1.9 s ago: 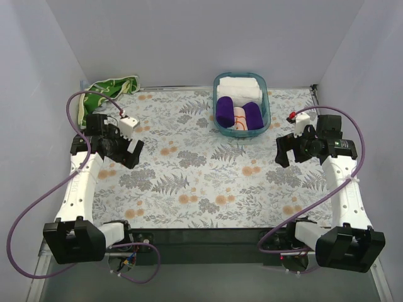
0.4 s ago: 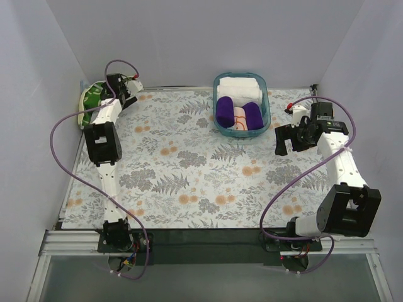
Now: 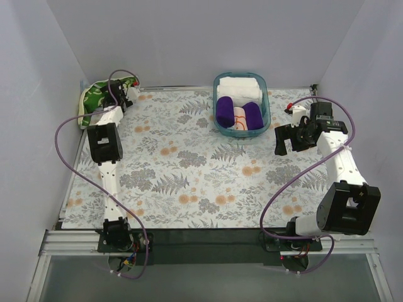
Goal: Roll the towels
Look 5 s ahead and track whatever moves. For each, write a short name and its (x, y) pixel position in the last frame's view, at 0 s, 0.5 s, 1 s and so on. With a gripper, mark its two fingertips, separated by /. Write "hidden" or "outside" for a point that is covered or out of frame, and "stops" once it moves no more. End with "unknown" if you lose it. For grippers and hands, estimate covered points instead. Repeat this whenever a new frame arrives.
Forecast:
green and yellow patterned towel: (103, 96) (103, 96) (88, 77) (119, 112) (150, 146) (181, 181) (181, 181) (181, 181) (181, 181) (183, 172) (189, 161)
robot's left gripper: (104, 89)/(113, 104) (105, 89)/(105, 90) (87, 53)/(89, 54) (103, 62)/(105, 64) (172, 142)/(173, 143) (180, 166)/(183, 180) (139, 166)/(144, 175) (133, 178)/(139, 188) (135, 179)/(143, 189) (144, 182)/(145, 184) (137, 149)/(138, 150)
robot's right gripper: (276, 152)/(296, 147) (275, 152)/(295, 147) (271, 148)/(291, 144) (271, 141)/(290, 133) (261, 147)/(271, 140) (247, 155)/(255, 149) (227, 151)/(231, 146) (219, 161)/(224, 154) (217, 163)/(221, 157) (218, 161)/(218, 160) (231, 135)/(232, 134)

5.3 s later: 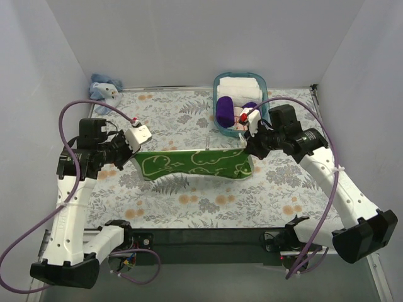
green and yellow patterned towel: (194, 164) (191, 179) (191, 179) (190, 179) (190, 178) (189, 177) stops
robot's left gripper: (134, 152)/(135, 154) (139, 157)/(140, 159) (125, 149)/(134, 157) (133, 170)/(140, 179) (135, 171)/(141, 178) (139, 162)/(145, 167) (139, 159)/(143, 162) (136, 149)/(145, 160) (134, 182)/(137, 189) (132, 190)/(134, 196) (131, 182)/(136, 193)
robot's right gripper: (246, 151)/(247, 150) (234, 154)/(236, 152) (240, 155)/(244, 151) (239, 187)/(240, 186) (235, 188)/(236, 186) (237, 162)/(238, 161) (248, 153)/(249, 152) (239, 150)/(242, 146) (238, 196)/(238, 195) (240, 196)/(240, 195) (239, 196)/(241, 187)

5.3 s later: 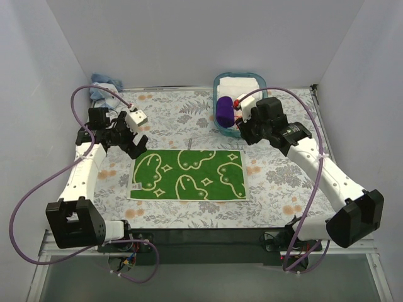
robot's left gripper: (133, 132)/(147, 149) (129, 133)/(141, 140) (132, 140)/(142, 145) (131, 140)/(137, 142) (131, 141)/(138, 144) (131, 141)/(138, 144) (131, 140)/(138, 143) (132, 143)/(139, 146) (133, 145)/(139, 148) (135, 147)/(139, 149) (137, 147)/(138, 148)
robot's right gripper: (241, 136)/(249, 129) (240, 154)/(249, 147) (244, 152)/(255, 149) (242, 150)/(250, 148) (241, 154)/(249, 152) (241, 154)/(248, 153) (239, 151)/(246, 150) (241, 150)/(243, 149) stops

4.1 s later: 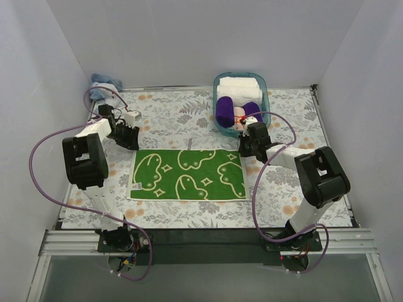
robot's left gripper: (134, 146)/(139, 148) (135, 147)/(138, 148) (138, 146)/(139, 147) (139, 140)/(140, 140) (136, 147)/(137, 148) (133, 141)/(139, 144) (137, 143)/(143, 146) (139, 143)/(144, 145) (143, 144)/(144, 145) (140, 138)/(141, 139) (134, 155)/(135, 157)
robot's right gripper: (239, 150)/(241, 149) (239, 149)/(241, 149) (242, 145)/(243, 144) (245, 139)/(247, 139) (245, 141)/(247, 141) (245, 147)/(246, 146) (245, 147)/(246, 146) (245, 147)/(246, 147) (247, 147)/(248, 147) (248, 147)/(249, 146) (250, 157)/(251, 156)

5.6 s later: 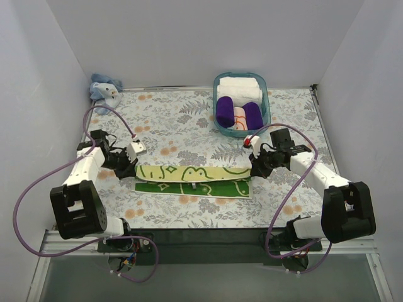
green and yellow patterned towel: (193, 181) (193, 182) (192, 183) (192, 180) (192, 176) (192, 178) (194, 177) (196, 175) (198, 173) (198, 173) (201, 172)
robot's left gripper: (135, 173)/(136, 174) (134, 172)/(135, 173) (134, 179)/(134, 181) (135, 184)/(135, 185) (133, 176)/(134, 178) (133, 178)/(136, 185) (137, 167)/(140, 171) (138, 175)/(141, 178) (135, 175)/(139, 179) (142, 168)/(146, 171) (141, 166)/(147, 171)
robot's right gripper: (251, 174)/(251, 173) (251, 178)/(252, 177) (246, 190)/(247, 189) (245, 187)/(246, 186) (248, 176)/(248, 174) (248, 188)/(253, 176) (241, 179)/(245, 169) (243, 183)/(249, 170) (244, 176)/(253, 162) (250, 180)/(255, 173) (253, 170)/(261, 159)

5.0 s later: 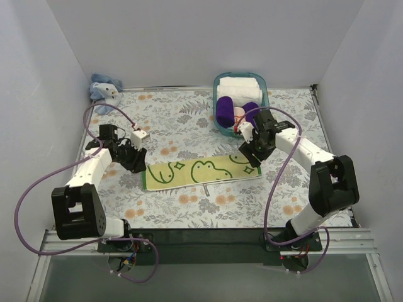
green and yellow patterned towel: (201, 172) (201, 172) (201, 172) (201, 172) (200, 172) (198, 172) (194, 173) (193, 173) (192, 174) (190, 171) (188, 168)
robot's left gripper: (141, 164)/(146, 168) (140, 157)/(146, 162) (141, 158)/(147, 162) (141, 158)/(148, 162) (141, 157)/(148, 161) (141, 156)/(148, 160) (141, 156)/(148, 160) (142, 157)/(148, 161) (144, 158)/(150, 162) (155, 167)/(156, 169) (153, 178)/(154, 179)
robot's right gripper: (253, 166)/(262, 156) (257, 169)/(267, 166) (254, 168)/(261, 166) (256, 166)/(257, 166) (259, 164)/(260, 164) (240, 162)/(241, 161) (224, 164)/(225, 163) (220, 168)/(222, 168) (216, 170)/(220, 169) (217, 155)/(222, 151) (226, 166)/(230, 163)

